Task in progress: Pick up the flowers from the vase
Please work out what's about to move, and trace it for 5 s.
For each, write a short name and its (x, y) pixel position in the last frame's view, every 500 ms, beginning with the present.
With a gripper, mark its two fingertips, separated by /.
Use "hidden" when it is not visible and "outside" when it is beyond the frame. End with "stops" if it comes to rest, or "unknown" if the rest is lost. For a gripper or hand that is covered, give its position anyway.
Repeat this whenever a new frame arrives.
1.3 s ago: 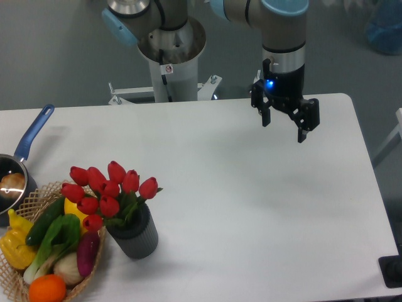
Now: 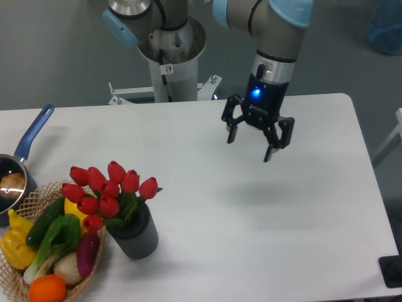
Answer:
gripper: (266, 160)/(232, 143) (217, 180)/(188, 157) (190, 187)/(163, 161) (172, 194)/(147, 164) (165, 205)/(141, 174) (158, 214)/(135, 183) (146, 219)/(126, 186) (137, 222)/(118, 189) (127, 224)/(109, 190) (126, 223)/(108, 189) (123, 221)/(107, 191)

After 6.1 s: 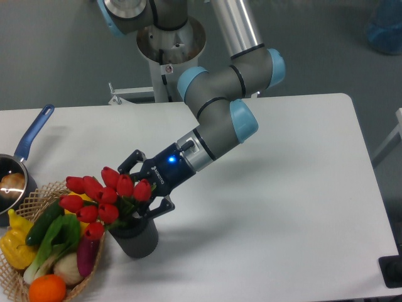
red tulip bouquet: (107, 204) (107, 204) (107, 204) (106, 203) (105, 201) (104, 198) (101, 190) (98, 179) (97, 168) (99, 155) (103, 145)
gripper: (123, 219)/(110, 194) (121, 216)/(111, 197) (121, 214)/(111, 194) (120, 209)/(113, 196) (119, 207)/(112, 194) (116, 203)/(109, 190) (114, 196)/(107, 183) (112, 184)/(104, 170) (113, 175)/(105, 161) (112, 163)/(104, 149) (120, 151)/(111, 136)

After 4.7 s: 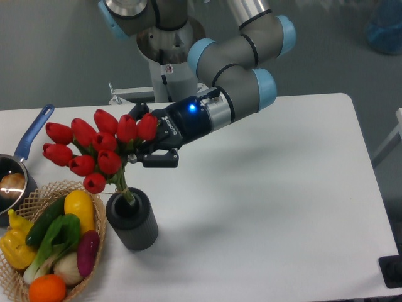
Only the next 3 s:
red tulip bouquet: (99, 150) (105, 142) (110, 134) (118, 130) (133, 138) (172, 153) (206, 172)
gripper: (113, 162)/(105, 148) (119, 150)/(110, 135) (123, 140)/(114, 125) (130, 132)/(121, 117) (145, 134)/(136, 121) (185, 147)/(175, 136) (222, 167)/(210, 157)

